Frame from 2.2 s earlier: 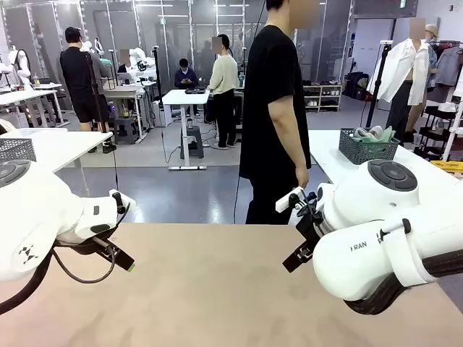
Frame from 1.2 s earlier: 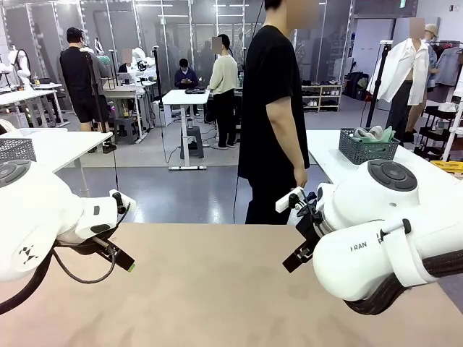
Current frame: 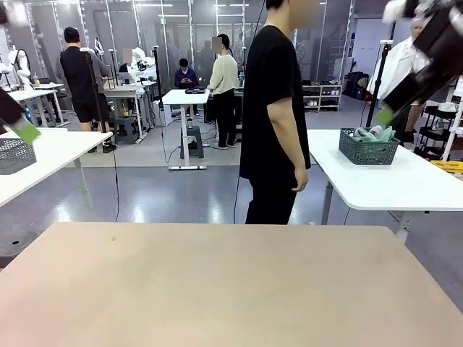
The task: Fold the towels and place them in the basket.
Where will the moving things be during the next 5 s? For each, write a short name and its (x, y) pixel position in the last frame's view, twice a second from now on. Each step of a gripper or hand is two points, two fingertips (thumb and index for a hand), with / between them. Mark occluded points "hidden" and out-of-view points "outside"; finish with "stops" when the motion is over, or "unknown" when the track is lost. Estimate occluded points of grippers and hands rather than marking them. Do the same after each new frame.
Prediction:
green towel: (373, 143) (373, 143) (373, 143) (366, 138) (358, 134) (352, 122) (344, 126) (337, 130) stops
dark gray perforated basket: (369, 147) (369, 147) (369, 147) (361, 142) (353, 138) (347, 127) (358, 114) (370, 101) (382, 128) (394, 155) (408, 171)
blue-gray towel: (369, 150) (369, 150) (369, 150) (361, 146) (353, 141) (347, 130) (347, 128) stops
light gray towel: (367, 134) (367, 134) (367, 134) hidden hidden hidden hidden (320, 134) stops
hand on the left: (303, 188)/(292, 190) (306, 186)/(296, 188) (318, 166)/(310, 172) (333, 151)/(326, 159) (348, 136)/(342, 146) (360, 117)/(354, 130) (367, 107)/(364, 119) (374, 97)/(373, 108) (361, 129)/(358, 140) (348, 162)/(343, 172) (315, 187)/(305, 193)
hand on the right: outside outside outside outside outside outside outside (348, 91)/(351, 97) (360, 113)/(366, 117) (371, 134)/(381, 137) (386, 146)/(398, 146)
robot's left gripper: (37, 140)/(10, 128) outside outside outside outside stops
robot's right gripper: (411, 105)/(380, 119) outside/(431, 80) outside outside stops

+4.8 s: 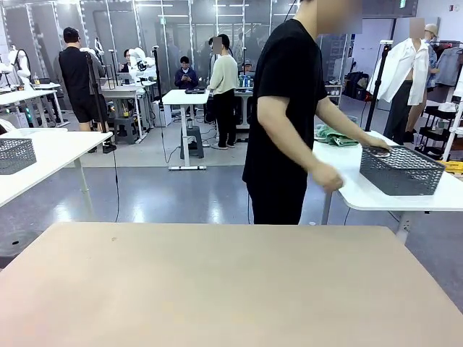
green towel: (336, 133) (336, 133) (337, 131) (337, 129) (337, 128) (333, 126) (254, 192) (219, 198) (211, 194) (200, 268) (203, 285)
dark gray perforated basket: (401, 171) (418, 173) stops
hand on the left: (340, 181)/(333, 191) (277, 196)/(263, 197) (315, 187)/(303, 191) (317, 186)/(305, 190) (310, 187)/(297, 191) (332, 151)/(327, 160) (249, 167)/(244, 174) (187, 157)/(185, 166) (157, 126)/(156, 137) (160, 213)/(157, 229) (167, 235)/(164, 251)
hand on the right: (378, 147)/(391, 150) (397, 145)/(408, 140) (341, 131)/(348, 128) (330, 122)/(336, 120) (331, 114)/(336, 113) (334, 100)/(342, 99) (270, 151)/(271, 160) (259, 154)/(256, 162) (270, 125)/(268, 134) (259, 214)/(256, 225) (262, 234)/(261, 246)

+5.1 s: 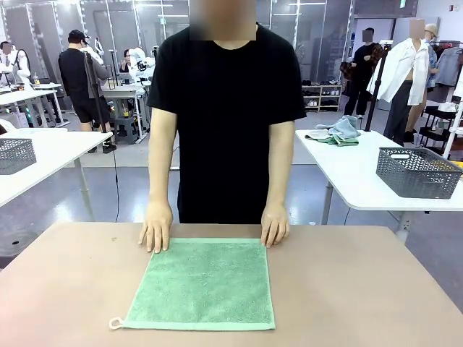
blue-gray towel: (341, 127) (341, 127) (341, 127) (341, 127) (342, 127) (343, 127) (343, 124) (342, 111) hidden hidden hidden
hand on the left: (169, 235)/(166, 250) (188, 211)/(183, 217) (200, 222)/(194, 231) (248, 203)/(240, 209) (288, 188)/(277, 192) (291, 192)/(278, 195) (317, 181)/(307, 188) (340, 122)/(340, 130) (343, 103)/(344, 111) (347, 110)/(348, 118) (354, 122)/(354, 129)
hand on the right: (264, 233)/(263, 245) (282, 207)/(295, 215) (274, 185)/(282, 191) (295, 157)/(303, 160) (314, 134)/(322, 134) (323, 133)/(331, 131) outside (334, 93)/(339, 87) outside outside outside
robot's left gripper: outside outside outside outside outside outside outside (0, 279)/(1, 231) (3, 281)/(4, 233) (12, 287)/(16, 240) (53, 292)/(66, 250)
robot's right gripper: outside outside outside outside outside (417, 121)/(391, 151) (329, 207)/(316, 251) (306, 240)/(300, 286) (305, 242)/(299, 288) (299, 253)/(294, 299) (279, 290)/(278, 336)

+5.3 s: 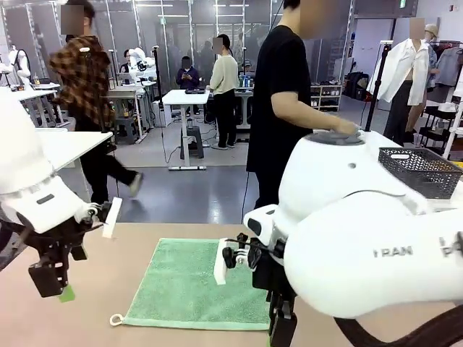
blue-gray towel: (347, 139) (350, 147) (352, 156) (348, 158) (343, 158) (341, 157) (341, 157) (342, 158) (342, 156) (342, 153) (341, 148)
hand on the left: (358, 129)/(357, 135) (350, 140)/(347, 147) (342, 150)/(337, 160) (332, 155)/(326, 165) (330, 154)/(322, 164) (346, 149)/(340, 157) (360, 149)/(354, 156) (365, 156)/(360, 163) (358, 160)/(354, 166) (343, 158)/(337, 165) (324, 161)/(318, 168)
robot's left gripper: (68, 298)/(83, 260) (92, 305)/(105, 270) (109, 317)/(121, 281) (112, 317)/(123, 281) (113, 317)/(124, 281) (122, 322)/(133, 287) (125, 337)/(136, 302) (125, 342)/(136, 307) (128, 340)/(136, 316) (132, 332)/(136, 317) (135, 323)/(136, 321)
robot's right gripper: (272, 306)/outside (272, 317)/outside (272, 313)/outside (268, 308)/outside (269, 309)/outside (268, 305)/(268, 342) (267, 305)/(265, 341) (266, 306)/(265, 342) (265, 307)/(264, 340) (264, 312)/(263, 335) (263, 318)/(263, 323)

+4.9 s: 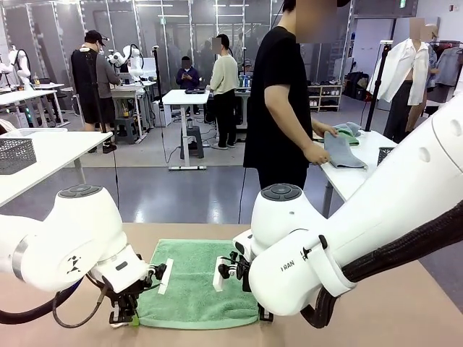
blue-gray towel: (342, 150) (339, 140) (337, 147) (338, 151) (340, 157) (344, 162) (348, 168) (351, 172) (355, 176) (358, 179) (358, 179)
hand on the left: (330, 157)/(324, 163) (301, 179)/(294, 185) outside outside outside outside (343, 170)/(339, 175) outside outside outside outside
hand on the right: (326, 135)/(336, 135) (330, 121)/(342, 119) (336, 134)/(347, 133) (337, 152)/(348, 150) outside outside outside outside outside outside outside
robot's left gripper: (134, 325)/(136, 319) (136, 323)/(136, 322) (138, 311)/(138, 309) (142, 303)/(142, 301) (142, 300)/(142, 298) (150, 269)/(150, 268) (153, 256)/(154, 255) (153, 258)/(153, 258) (152, 266)/(157, 248) (151, 261)/(157, 242) (152, 259)/(158, 238)
robot's right gripper: (263, 317)/(263, 324) (263, 322)/(263, 324) (264, 309)/(264, 311) (269, 299)/(269, 301) (269, 297)/(269, 299) (263, 280)/(263, 281) (263, 266)/(263, 267) (265, 264)/(265, 265) (266, 252)/(261, 267) (269, 243)/(263, 262) (268, 241)/(263, 260)

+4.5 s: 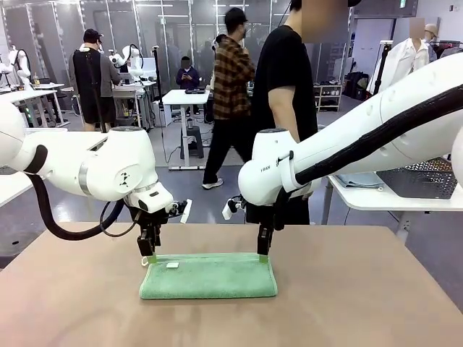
light gray towel: hidden hidden hidden hidden hidden (320, 134) (320, 134) (322, 125) (326, 115) (327, 121) (322, 135)
hand on the left: outside outside (297, 205)/(288, 210) outside outside outside outside outside (322, 139)/(318, 147) (329, 132)/(325, 141) (333, 136)/(329, 146)
hand on the right: outside outside outside (315, 129)/(321, 127) (318, 135)/(326, 132) (318, 139)/(325, 136) (315, 137)/(326, 134) (319, 115)/(327, 108) (323, 95)/(329, 86) (324, 98)/(330, 89) (322, 109)/(329, 103)
robot's left gripper: (151, 261)/(157, 242) (152, 259)/(158, 238) (152, 259)/(158, 238) (143, 251)/(143, 230) (112, 234)/(99, 213) (73, 230)/(49, 208) (68, 232)/(45, 210) (61, 220)/(37, 198) (9, 172)/outside outside outside
robot's right gripper: (269, 243)/(263, 262) (268, 241)/(263, 260) (268, 242)/(263, 260) (274, 234)/(258, 251) (291, 241)/(261, 251) (290, 248)/(258, 253) (289, 251)/(257, 257) (289, 264)/(258, 268) (286, 271)/(255, 274) (274, 279)/(265, 280) (269, 281)/(268, 281)

